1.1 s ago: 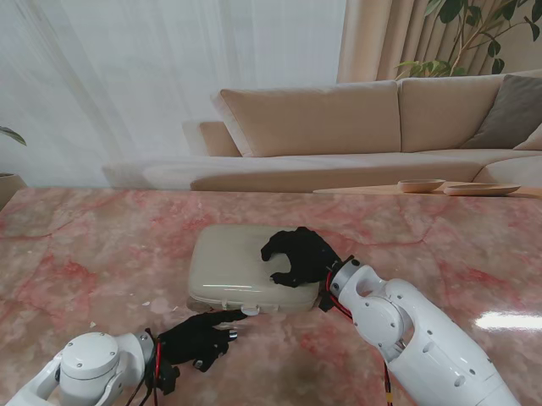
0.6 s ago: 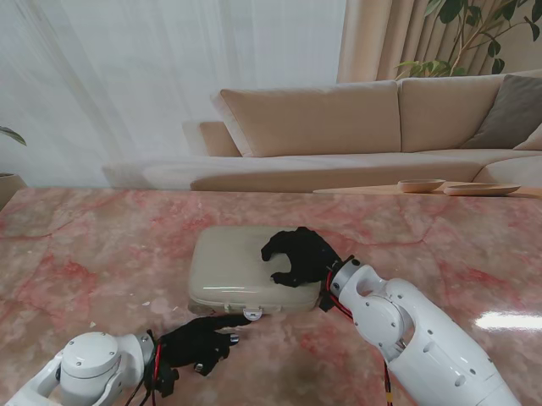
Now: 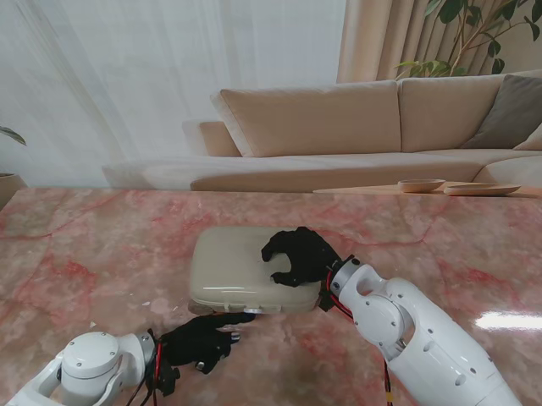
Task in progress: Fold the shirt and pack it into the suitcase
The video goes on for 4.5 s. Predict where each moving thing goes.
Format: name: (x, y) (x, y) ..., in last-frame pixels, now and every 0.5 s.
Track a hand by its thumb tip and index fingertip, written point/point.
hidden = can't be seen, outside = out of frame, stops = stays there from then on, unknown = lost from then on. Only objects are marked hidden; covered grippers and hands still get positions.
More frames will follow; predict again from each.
left hand: (238, 336)/(255, 316) (240, 334)/(257, 315) (241, 330)/(258, 314) (237, 326)/(255, 313) (239, 319)/(257, 306) (227, 293)/(241, 279) (210, 261)/(219, 246) (193, 229)/(197, 213) (186, 222)/(188, 208) (184, 222)/(185, 210)
right hand: (272, 277)/(265, 258) (272, 277)/(265, 258) (272, 278)/(265, 258) (273, 278)/(266, 259) (273, 278)/(266, 260) (280, 264)/(276, 246) (290, 244)/(289, 227) (299, 225)/(303, 209) (314, 221)/(319, 208) (324, 222)/(330, 210)

